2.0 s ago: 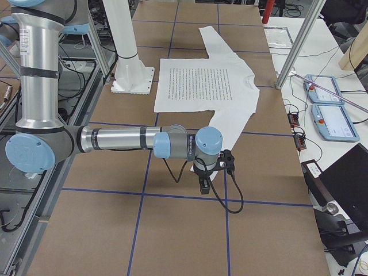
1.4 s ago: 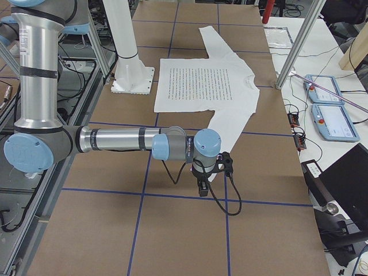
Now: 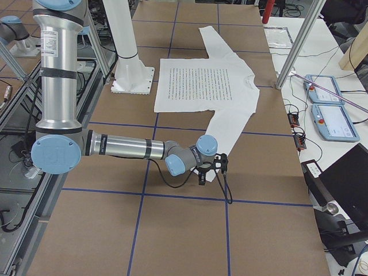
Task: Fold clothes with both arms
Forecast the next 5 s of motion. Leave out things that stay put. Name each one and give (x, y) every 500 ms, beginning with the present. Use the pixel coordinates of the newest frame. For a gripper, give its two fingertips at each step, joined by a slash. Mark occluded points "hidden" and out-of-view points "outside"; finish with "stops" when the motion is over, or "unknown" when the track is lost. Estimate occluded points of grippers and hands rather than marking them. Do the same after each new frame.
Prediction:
white long-sleeved shirt: (214, 90) (214, 90) (214, 90) (214, 90) (214, 90) (214, 90) (214, 90) (214, 87) (213, 84) (212, 82) (211, 80)
robot's right gripper: (202, 167)/(201, 181) (203, 163)/(199, 176) (203, 167)/(198, 179) (203, 167)/(199, 179) (203, 168)/(200, 177) (202, 170)/(201, 173) (203, 166)/(203, 167) (214, 137)/(214, 138) (226, 87)/(226, 88) (229, 56)/(228, 56) (224, 52)/(224, 53)

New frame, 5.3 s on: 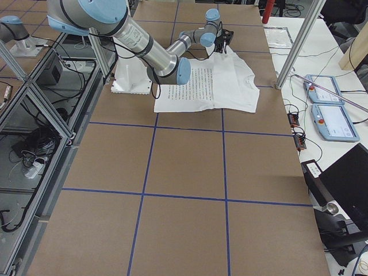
robot's left gripper: outside outside outside outside/(202, 0) (208, 9)/(206, 13) (206, 21)/(205, 25) (206, 23)/(205, 27) (208, 24)/(207, 28) stops
robot's right gripper: (221, 53)/(221, 53) (218, 50)/(217, 51) (219, 47)/(216, 54) (222, 52)/(217, 62) (223, 70)/(218, 81) (217, 79)/(213, 92) stops

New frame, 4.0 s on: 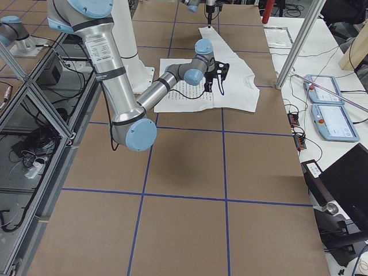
robot's left gripper: (209, 25)/(209, 28) (209, 25)/(208, 28) (208, 26)/(208, 28) (209, 27)/(209, 27) (214, 26)/(214, 26) (214, 36)/(214, 36) (216, 54)/(216, 54) (223, 71)/(223, 71) (220, 82)/(220, 82) (214, 87)/(217, 88) (209, 79)/(213, 80)
robot's right gripper: (215, 79)/(211, 92) (215, 79)/(210, 92) (214, 79)/(210, 92) (214, 80)/(209, 92) (216, 79)/(211, 92) (221, 84)/(217, 98) (222, 97)/(220, 113) (222, 103)/(219, 119) (223, 106)/(220, 122) (222, 106)/(219, 122) (212, 96)/(208, 110)

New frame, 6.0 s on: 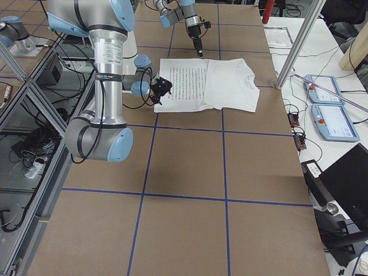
robot's left gripper: (199, 56)/(201, 57) (200, 56)/(202, 56) (200, 55)/(202, 56) (200, 55)/(202, 56) (200, 55)/(202, 56) (199, 53)/(201, 54) (181, 54)/(183, 56) (169, 50)/(171, 52) (165, 53)/(167, 57) (163, 57)/(165, 61) (159, 58)/(161, 61)
robot's right gripper: (170, 95)/(162, 104) (165, 102)/(157, 109) (163, 104)/(156, 111) (161, 105)/(153, 112) (159, 107)/(153, 113) (157, 110)/(156, 110) (156, 107)/(155, 107) (155, 105)/(155, 105) stops

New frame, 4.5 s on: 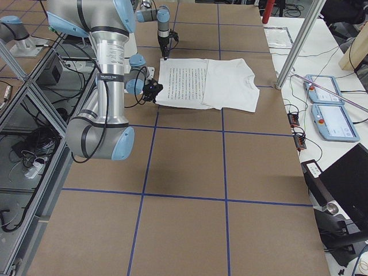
white long-sleeved shirt: (210, 83) (210, 83) (210, 83) (210, 83) (202, 82) (204, 81) (209, 82) (213, 83) (216, 83) (220, 84) (220, 84)
robot's left gripper: (163, 57)/(165, 61) (160, 58)/(161, 61) (159, 60)/(160, 61) (159, 58)/(159, 58) (152, 49)/(152, 49) (164, 39)/(164, 39) (196, 38)/(196, 38) (218, 43)/(218, 43) (232, 51)/(232, 51) (241, 56)/(241, 56) (241, 57)/(241, 57)
robot's right gripper: (155, 102)/(154, 103) (155, 102)/(154, 102) (155, 101)/(154, 102) (153, 101)/(152, 101) (142, 94)/(142, 94) (156, 88)/(155, 89) (182, 84)/(181, 84) (207, 94)/(206, 94) (227, 106)/(227, 106) (235, 110)/(234, 110) (236, 111)/(236, 112)

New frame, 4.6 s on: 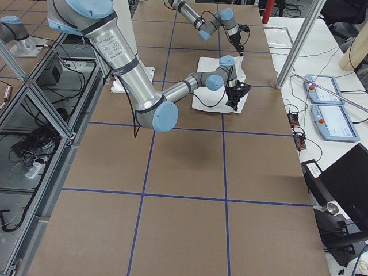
white long-sleeved shirt: (220, 84) (220, 85) (220, 85) (220, 86) (220, 86) (220, 86) (221, 86) (207, 90) (192, 94) (179, 98) (176, 99)
robot's left gripper: (242, 56)/(242, 56) (241, 57)/(241, 57) (238, 54)/(240, 56) (237, 53)/(239, 55) (237, 53)/(238, 54) (237, 52)/(238, 54) (237, 52)/(238, 54) (235, 50)/(237, 52) (222, 49)/(224, 49) (193, 53)/(196, 53) (177, 64)/(180, 67)
robot's right gripper: (236, 110)/(235, 110) (237, 111)/(236, 111) (239, 100)/(234, 106) (217, 96)/(208, 105) (205, 100)/(194, 108) (201, 104)/(191, 111) (196, 106)/(193, 108) (187, 101)/(187, 102) (160, 99)/(160, 99) (138, 98)/(138, 98) (133, 97)/(133, 97)

